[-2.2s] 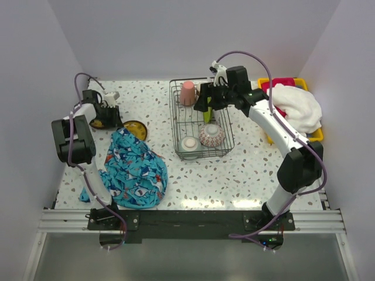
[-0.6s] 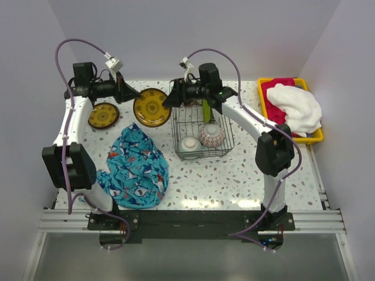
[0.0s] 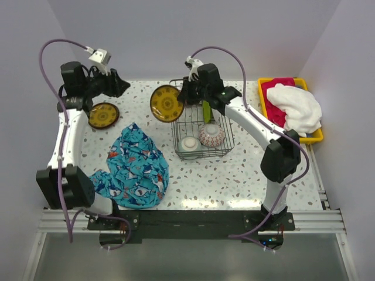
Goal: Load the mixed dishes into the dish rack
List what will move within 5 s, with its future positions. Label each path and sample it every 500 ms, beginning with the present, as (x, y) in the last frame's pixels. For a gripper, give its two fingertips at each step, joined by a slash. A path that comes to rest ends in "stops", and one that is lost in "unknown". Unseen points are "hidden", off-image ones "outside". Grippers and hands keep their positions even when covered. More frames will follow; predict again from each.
yellow patterned plate: (167, 104) (175, 91) (193, 96) (200, 98) (200, 100) (200, 103) (201, 105) (201, 105) (201, 105) hidden hidden
robot's left gripper: (121, 80)/(130, 84) (147, 131)/(150, 132) (147, 127)/(150, 128) (142, 124)/(145, 125) (140, 126)/(144, 127) (141, 128)/(145, 128) (140, 127)/(146, 128) (113, 99)/(123, 99) (102, 112)/(108, 112) (109, 121)/(113, 121) (113, 121)/(117, 122)
robot's right gripper: (178, 99)/(178, 99) (191, 88)/(191, 88) (197, 95)/(197, 94) (205, 93)/(206, 93) (203, 97)/(203, 97) (202, 100)/(202, 100) (195, 104)/(205, 99) (179, 102)/(199, 93) (167, 112)/(182, 102) (168, 121)/(181, 114) (171, 118)/(178, 115)

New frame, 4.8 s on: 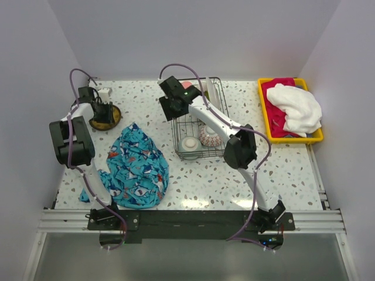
yellow patterned plate: (105, 117) (115, 122) (129, 125) stops
blue patterned cloth: (133, 170) (135, 170) (138, 172) (138, 172) (138, 173) (116, 177) (92, 178) stops
wire dish rack: (201, 118) (205, 116) (212, 113) stops
robot's left gripper: (110, 122)/(115, 122) (127, 121)/(131, 122) (138, 122)/(144, 123) (153, 133)/(153, 133) (156, 160)/(156, 160) (126, 166)/(126, 166) (92, 137)/(95, 138) (118, 108)/(118, 108) (120, 118)/(120, 118) (121, 129)/(121, 129) (127, 126)/(128, 126)
robot's right gripper: (170, 118)/(179, 115) (176, 114)/(182, 112) (179, 109)/(190, 105) (173, 85)/(186, 81) (179, 93)/(193, 88) (170, 88)/(184, 83) (163, 94)/(175, 89) (143, 109)/(154, 105) (142, 114)/(152, 111) (144, 120)/(153, 118) (145, 121)/(147, 120)

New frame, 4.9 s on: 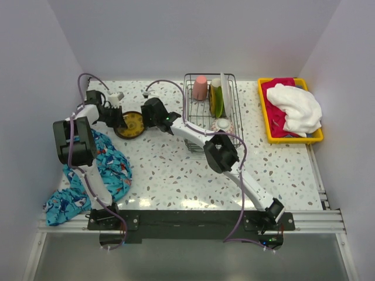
yellow patterned plate: (129, 125) (133, 124) (138, 124) (140, 131) (140, 133) (146, 135) (146, 135) (146, 133) hidden hidden hidden
robot's left gripper: (127, 127)/(127, 127) (124, 117)/(130, 118) (116, 105)/(124, 107) (123, 113)/(132, 123) (132, 119)/(137, 129) (140, 127)/(140, 127) (140, 127)/(140, 127) (139, 120)/(140, 126) (110, 64)/(128, 73) (108, 80)/(127, 83) (109, 86)/(127, 88)
robot's right gripper: (144, 121)/(149, 120) (146, 119)/(148, 119) (147, 112)/(148, 111) (146, 118)/(147, 117) (145, 119)/(146, 119) (147, 120)/(148, 119) (149, 123)/(154, 119) (152, 127)/(153, 127) (177, 86)/(178, 86) (196, 85)/(197, 85) (207, 92)/(207, 92)

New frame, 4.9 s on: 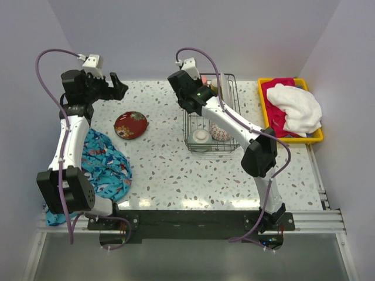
red floral plate: (131, 125) (131, 125) (131, 125) (131, 125) (131, 125) (131, 125) (135, 128) (138, 131) (141, 135) (153, 126) (173, 101)
robot's left gripper: (108, 83)/(127, 86) (110, 87)/(128, 90) (111, 91)/(129, 92) (112, 104)/(129, 106) (101, 112)/(112, 114) (113, 121)/(119, 122) (123, 122)/(123, 122) (126, 123)/(126, 123) (135, 122)/(135, 123) (121, 98)/(133, 105) (112, 79)/(129, 84)
robot's right gripper: (204, 90)/(205, 90) (211, 95)/(211, 95) (210, 99)/(211, 99) (199, 96)/(208, 95) (171, 108)/(184, 102) (167, 115)/(179, 109) (168, 122)/(179, 115) (155, 123)/(164, 118) (152, 128)/(158, 125) (160, 124)/(160, 124) (185, 91)/(186, 91)

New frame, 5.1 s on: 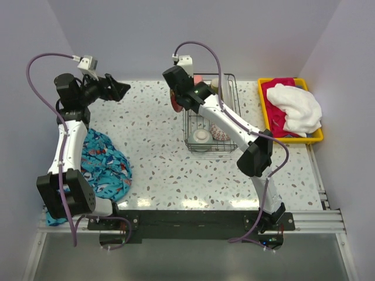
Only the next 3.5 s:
red floral plate: (176, 98) hidden hidden hidden hidden hidden (195, 101) (195, 101)
robot's left gripper: (113, 81)/(129, 85) (114, 83)/(130, 87) (114, 91)/(131, 93) (115, 95)/(132, 97) (116, 96)/(133, 98) (116, 97)/(133, 98) (123, 97)/(140, 100) (136, 111)/(152, 117)
robot's right gripper: (186, 91)/(186, 91) (196, 91)/(196, 91) (198, 93)/(198, 93) (199, 92)/(200, 92) (197, 95)/(199, 95) (192, 94)/(201, 93) (212, 97)/(235, 95) (249, 126)/(273, 125)

